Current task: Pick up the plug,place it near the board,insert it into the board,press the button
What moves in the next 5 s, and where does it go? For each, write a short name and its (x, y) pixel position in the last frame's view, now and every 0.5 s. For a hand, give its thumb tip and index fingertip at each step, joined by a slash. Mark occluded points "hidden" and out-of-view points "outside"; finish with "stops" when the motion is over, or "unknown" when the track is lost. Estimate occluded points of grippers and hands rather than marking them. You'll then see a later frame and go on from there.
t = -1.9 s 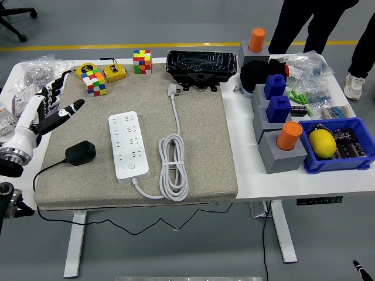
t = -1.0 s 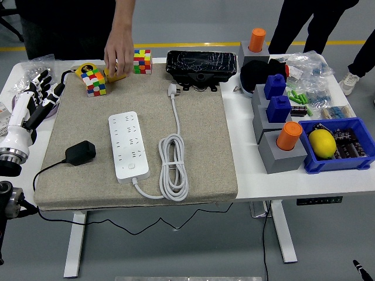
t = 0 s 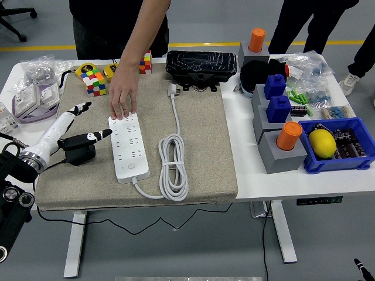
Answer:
black power adapter plug: (80, 153) (80, 153) (80, 153) (80, 153) (80, 153) (80, 153) (81, 153) (81, 153) (81, 151) (83, 142) (97, 136)
left robot hand: (111, 131)/(90, 104) (100, 155)/(82, 117) (94, 161)/(79, 124) (91, 163)/(80, 129) (89, 163)/(82, 137) (88, 164)/(84, 144) (86, 164)/(83, 144) (86, 164)/(82, 145) (87, 162)/(82, 142) (90, 153)/(83, 134) (102, 148)/(97, 126)

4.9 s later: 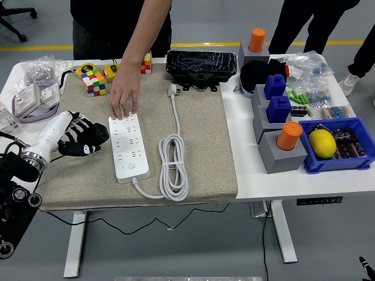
black power adapter plug: (94, 136) (109, 135) (112, 135) (111, 136) (108, 138) (107, 140) (106, 140) (105, 141) stops
left robot hand: (100, 148)/(93, 126) (111, 148)/(111, 125) (114, 148)/(114, 125) (113, 148)/(114, 125) (109, 150)/(111, 127) (108, 152)/(110, 129) (108, 153)/(110, 130) (107, 154)/(109, 131) (107, 155)/(109, 131) (106, 155)/(109, 132) (104, 153)/(111, 131)

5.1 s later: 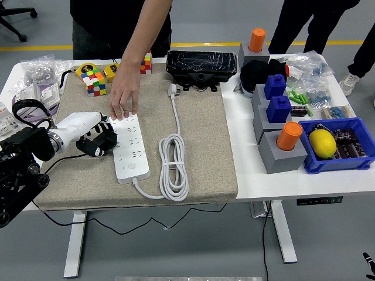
left robot hand: (104, 153)/(111, 131) (104, 153)/(112, 132) (108, 156)/(115, 130) (120, 145)/(117, 114) (105, 96)/(89, 76) (92, 100)/(71, 88) (108, 131)/(88, 120) (119, 146)/(101, 134) (123, 148)/(104, 137) (127, 148)/(108, 135) (132, 148)/(114, 134)

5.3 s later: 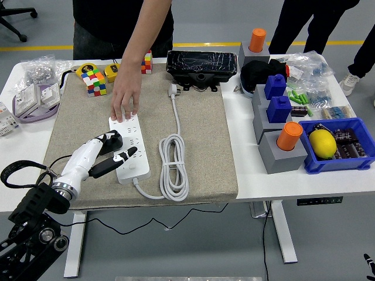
left robot hand: (136, 149)/(118, 134) (142, 151)/(125, 136) (145, 153)/(128, 135) (149, 147)/(130, 122) (133, 171)/(126, 144) (120, 184)/(126, 162) (123, 181)/(133, 160) (128, 182)/(139, 159) (127, 183)/(137, 160) (125, 183)/(135, 163) (125, 184)/(135, 165)

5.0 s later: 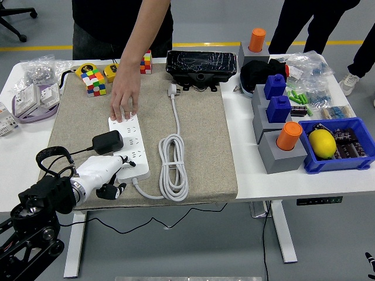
left robot hand: (125, 184)/(135, 165) (125, 184)/(135, 166) (124, 185)/(134, 166) (124, 183)/(134, 164) (123, 183)/(133, 166) (125, 183)/(135, 166) (121, 160)/(129, 143) (114, 121)/(119, 103) (132, 129)/(110, 89) (135, 150)/(120, 114) (126, 174)/(129, 147)

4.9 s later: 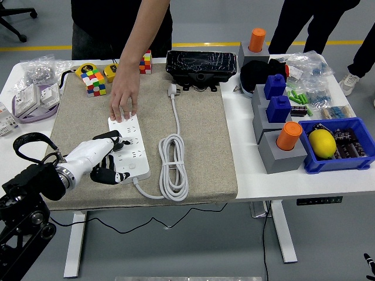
left robot hand: (128, 174)/(129, 143) (119, 173)/(129, 159) (123, 177)/(132, 162) (123, 179)/(133, 166) (124, 179)/(133, 166) (125, 180)/(135, 167) (122, 165)/(131, 149) (123, 151)/(122, 123) (130, 151)/(116, 108) (124, 150)/(114, 112) (118, 152)/(113, 118)

